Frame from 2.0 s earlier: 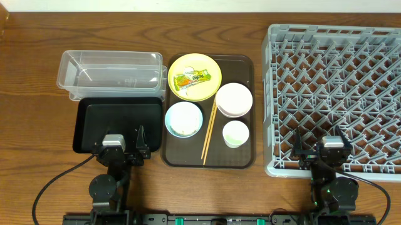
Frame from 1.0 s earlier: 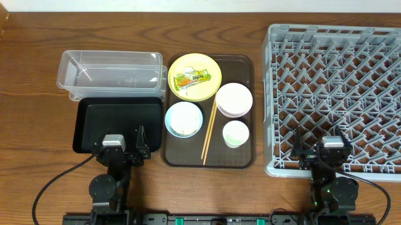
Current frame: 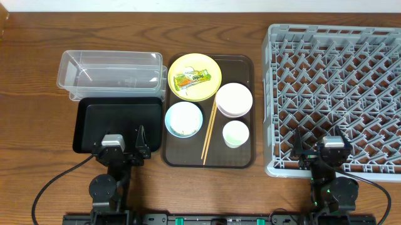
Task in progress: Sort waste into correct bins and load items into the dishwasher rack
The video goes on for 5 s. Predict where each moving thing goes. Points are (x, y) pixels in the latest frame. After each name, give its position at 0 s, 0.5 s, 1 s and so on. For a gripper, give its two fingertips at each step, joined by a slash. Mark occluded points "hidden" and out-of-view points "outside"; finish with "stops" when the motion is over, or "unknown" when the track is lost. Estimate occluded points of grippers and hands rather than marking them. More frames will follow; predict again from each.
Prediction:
green and yellow snack wrapper: (192, 79) (192, 79) (192, 79) (192, 79) (192, 79) (192, 79) (192, 79) (193, 80) (192, 74) (171, 55) (128, 77)
left gripper: (142, 126)/(107, 129) (142, 124)/(100, 126) (144, 123)/(104, 123) (161, 106)/(131, 101) (185, 86)/(168, 72) (198, 94)/(188, 67) (197, 92)/(190, 71) (195, 88)/(190, 74) (191, 80)/(188, 73) (174, 64)/(169, 57) (145, 79)/(133, 69)

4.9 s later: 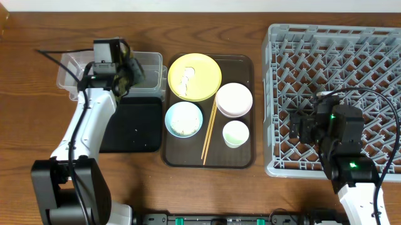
crumpled white tissue: (185, 81) (185, 81) (185, 81) hidden hidden hidden hidden hidden (136, 78) stops
left gripper: (139, 79)/(128, 69) (169, 80)/(154, 71) (195, 83)/(176, 75) (193, 90)/(178, 81) (188, 88)/(182, 83) (166, 83)/(158, 79) (140, 77)/(128, 74) (162, 85)/(148, 79) (189, 103)/(174, 96) (207, 120)/(196, 116) (202, 117)/(196, 115)

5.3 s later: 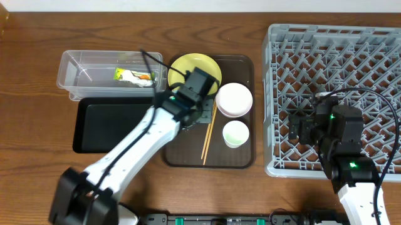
light blue bowl: (178, 112) (150, 112) (138, 114) (135, 114) (136, 114) (134, 111) (141, 109) (162, 108) (171, 112) (181, 116) (181, 116)
leftover rice: hidden (148, 117) (133, 125) (128, 134) (128, 135) (128, 135) (128, 134) (128, 134) (127, 132) stops
left gripper: (198, 114)/(192, 112) (163, 106)/(159, 103) (142, 105)/(138, 105) (134, 103)/(131, 106) (132, 102)/(129, 104) (131, 98)/(127, 101) (141, 97)/(137, 99) (168, 97)/(163, 100) (183, 111)/(176, 109) (199, 124)/(189, 119) (216, 129)/(206, 124)

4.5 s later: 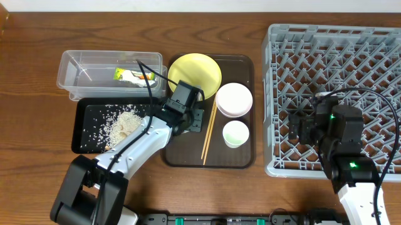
white cup: (236, 134) (236, 134) (235, 134) (222, 107) (222, 77) (235, 80) (243, 88) (245, 89) stops
left gripper: (199, 124)/(189, 119) (216, 129)/(206, 124) (229, 133)/(220, 129) (214, 106)/(209, 108) (211, 79)/(208, 83) (221, 80)/(220, 85) (228, 87)/(227, 92) (230, 89)/(229, 93) (230, 89)/(229, 93) (231, 88)/(229, 94) (227, 86)/(224, 94)
right gripper: (293, 126)/(333, 126) (293, 126)/(333, 126) (293, 126)/(333, 126) (286, 121)/(305, 109) (261, 115)/(272, 92) (245, 111)/(260, 84) (244, 107)/(256, 79) (244, 105)/(254, 79) (243, 104)/(254, 78) (242, 104)/(254, 79) (243, 101)/(255, 80)

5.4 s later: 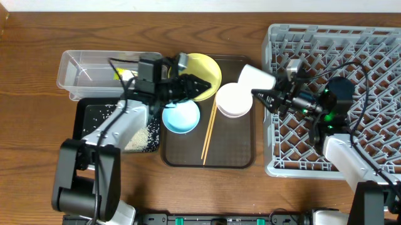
white cup: (256, 80) (284, 78) (311, 92) (328, 109) (325, 115) (323, 121) (323, 121) (323, 121) (323, 121) hidden (323, 121)
pale pink bowl: (234, 100) (234, 100) (234, 100) (234, 100) (234, 100) (234, 100) (234, 100) (234, 100) (237, 95) (247, 79) (296, 32)
left gripper: (211, 84)/(204, 89) (179, 91)/(171, 97) (163, 98)/(152, 103) (161, 100)/(146, 102) (162, 102)/(145, 104) (161, 107)/(141, 107) (152, 117)/(124, 114) (149, 117)/(119, 114) stops
right gripper: (252, 91)/(264, 74) (278, 85)/(292, 72) (305, 98)/(317, 84) (322, 113)/(330, 96) (315, 109)/(323, 90) (302, 100)/(311, 80) (261, 85)/(263, 69) (237, 100)/(236, 89) (243, 94)/(250, 87) (254, 79)/(261, 72) (300, 44)/(307, 35)

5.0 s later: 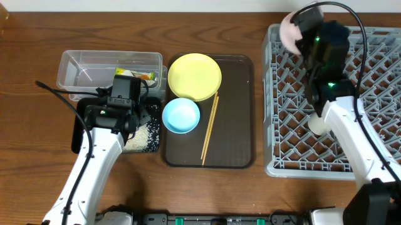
light blue bowl: (181, 116) (181, 116) (181, 116) (181, 116) (181, 116) (181, 116) (181, 116) (181, 116) (182, 116) (185, 117) (189, 119)
pale pink bowl: (296, 32) (305, 27) (299, 37) (308, 26) (301, 35) (293, 42) (287, 58) hidden (284, 59) stops
left gripper: (149, 117)/(119, 114) (149, 117)/(119, 114) (149, 117)/(119, 114) (149, 117)/(119, 114) (149, 117)/(119, 114) (149, 117)/(119, 114) (149, 117)/(119, 114) (145, 118)/(116, 116) (140, 121)/(111, 119) stops
right gripper: (300, 44)/(307, 35) (299, 36)/(308, 29) (293, 44)/(302, 38) (302, 34)/(311, 29) (296, 43)/(305, 36) (288, 48)/(298, 43) (283, 63)/(295, 58) (243, 87)/(260, 86) (200, 109)/(209, 116) (198, 113)/(204, 115) (200, 113)/(206, 115)

